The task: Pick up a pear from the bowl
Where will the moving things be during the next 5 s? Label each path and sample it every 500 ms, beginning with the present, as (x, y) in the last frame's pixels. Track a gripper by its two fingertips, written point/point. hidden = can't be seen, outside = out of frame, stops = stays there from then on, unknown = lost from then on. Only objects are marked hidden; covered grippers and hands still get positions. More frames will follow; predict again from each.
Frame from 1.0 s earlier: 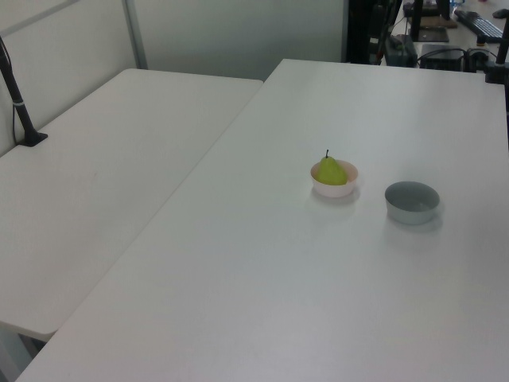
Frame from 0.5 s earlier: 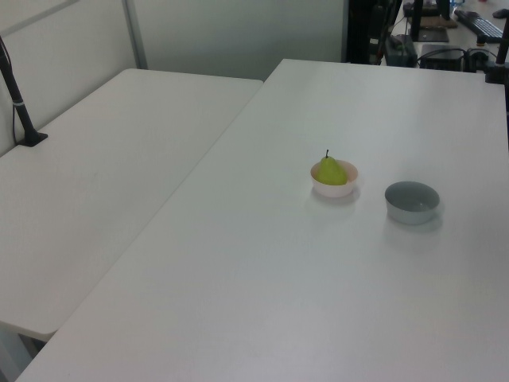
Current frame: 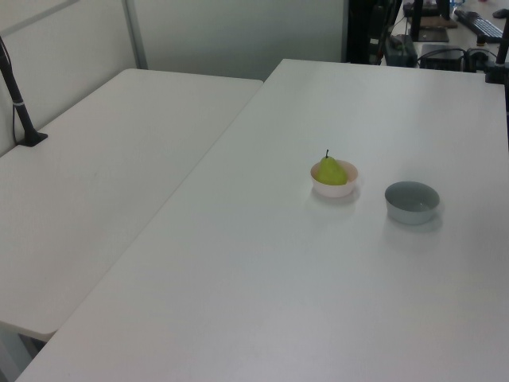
green pear: (332, 174) (332, 174) (332, 174) (332, 174) (332, 174) (332, 174) (332, 174) (332, 171) (335, 151) (353, 104) (363, 75)
gripper: (380, 41)/(373, 54) (379, 49)/(384, 63) (380, 59)/(389, 72) (361, 93)/(362, 107) (344, 127)/(345, 142) (335, 152)/(336, 169) (331, 164)/(332, 177) (331, 165)/(331, 175) (335, 141)/(335, 151) (353, 95)/(353, 103) (364, 66)/(364, 73)

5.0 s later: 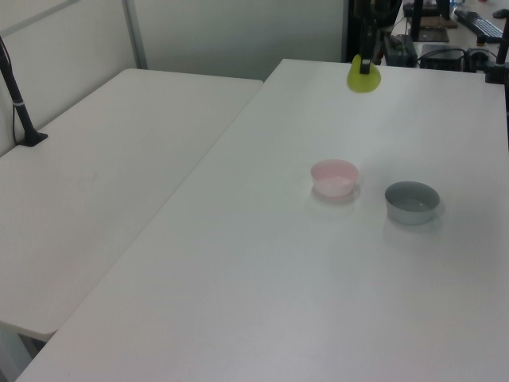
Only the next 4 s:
green pear: (363, 75) (381, 59) (383, 67) (379, 87) (379, 106) (379, 111) stops
gripper: (365, 66)/(364, 73) (382, 49)/(383, 56) (385, 57)/(385, 64) (381, 81)/(380, 87) (380, 101)/(378, 107) (380, 103)/(378, 111) (379, 91)/(376, 103) (381, 69)/(375, 79) (401, 46)/(389, 54)

